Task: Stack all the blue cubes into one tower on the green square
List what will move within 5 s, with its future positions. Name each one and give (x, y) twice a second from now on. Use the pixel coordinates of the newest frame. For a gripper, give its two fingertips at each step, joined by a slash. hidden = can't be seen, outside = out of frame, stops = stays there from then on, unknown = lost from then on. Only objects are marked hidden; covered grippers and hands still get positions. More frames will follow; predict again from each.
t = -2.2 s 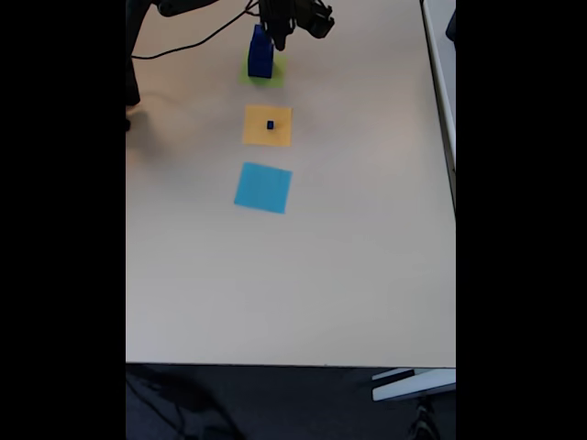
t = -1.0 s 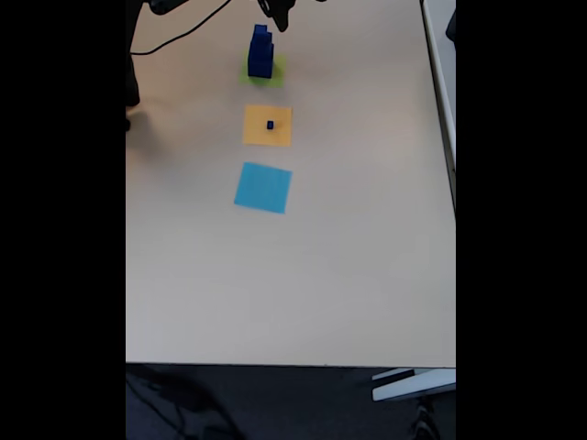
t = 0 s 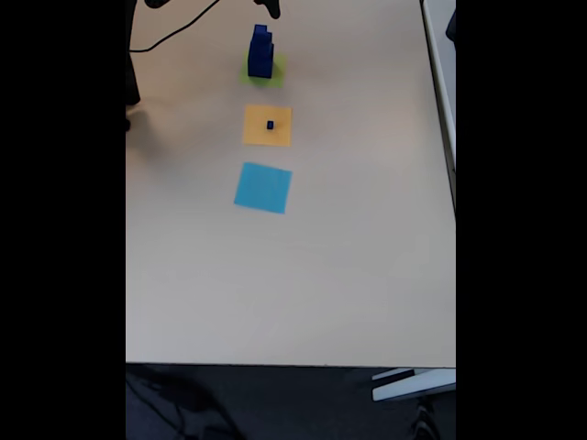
gripper: (279, 16)/(279, 16) (277, 24)/(277, 24) (278, 33)/(278, 33) (274, 41)/(274, 41) (269, 46)/(269, 46) (268, 54)/(268, 54) stops

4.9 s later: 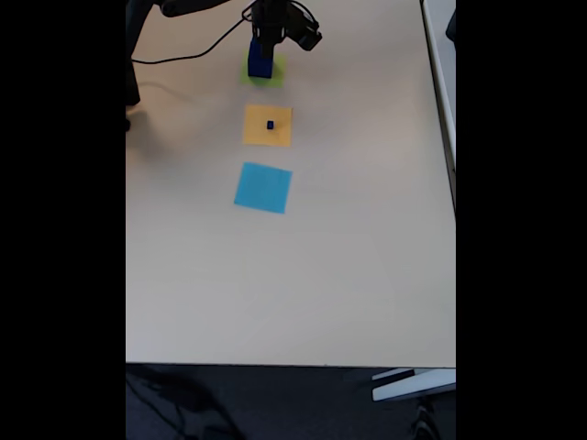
gripper: (267, 57)/(267, 57) (267, 57)/(267, 57) (266, 58)/(266, 58) (266, 58)/(266, 58) (266, 58)/(266, 58) (267, 59)/(267, 59) (266, 57)/(266, 57) (267, 57)/(267, 57) (273, 54)/(273, 54) (262, 3)/(262, 3) (255, 10)/(255, 10)

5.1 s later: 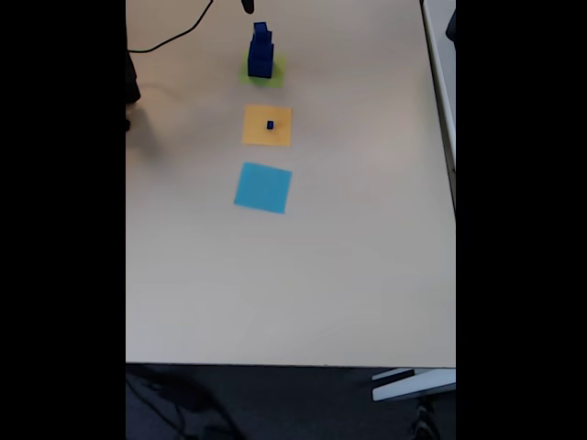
gripper: (254, 12)/(254, 12) (252, 24)/(252, 24) (250, 27)/(250, 27) (250, 29)/(250, 29) (252, 32)/(252, 32) (256, 31)/(256, 31) (257, 30)/(257, 30) (257, 30)/(257, 30) (253, 28)/(253, 28) (266, 19)/(266, 19) (289, 10)/(289, 10)

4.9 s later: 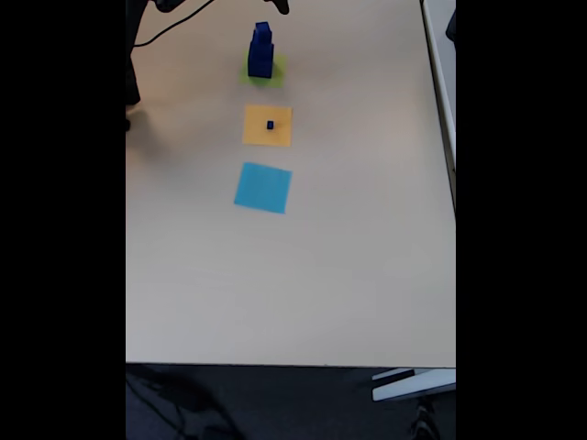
gripper: (289, 12)/(289, 12) (292, 19)/(292, 19) (291, 23)/(291, 23) (283, 33)/(283, 33) (280, 42)/(281, 42) (282, 42)/(282, 42) (283, 42)/(283, 42) (280, 39)/(280, 39) (278, 39)/(278, 39) (279, 35)/(279, 35) (279, 34)/(279, 34)

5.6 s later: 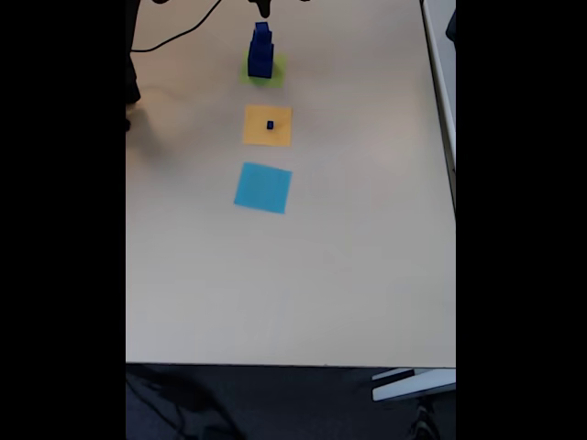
gripper: (269, 16)/(269, 16) (257, 15)/(257, 15) (249, 23)/(249, 23) (249, 25)/(249, 25) (251, 27)/(251, 27) (255, 24)/(255, 24) (255, 25)/(255, 25) (256, 25)/(256, 25) (257, 25)/(257, 25) (257, 25)/(257, 25) (257, 16)/(257, 16)

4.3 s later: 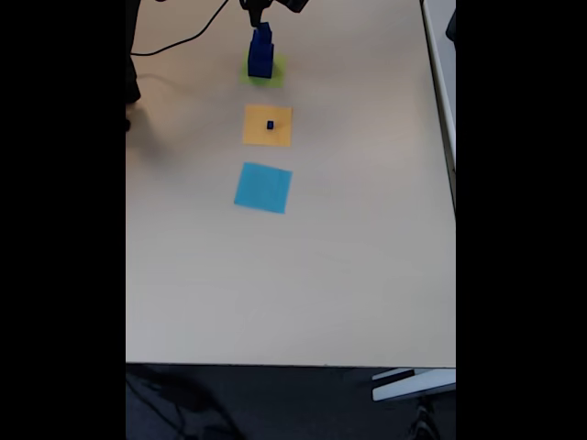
gripper: (257, 25)/(257, 25) (258, 22)/(258, 22) (269, 7)/(269, 7) (304, 22)/(304, 22) (303, 22)/(303, 22) (294, 28)/(294, 28) (284, 39)/(284, 39) (285, 41)/(285, 41) (286, 35)/(286, 35) stops

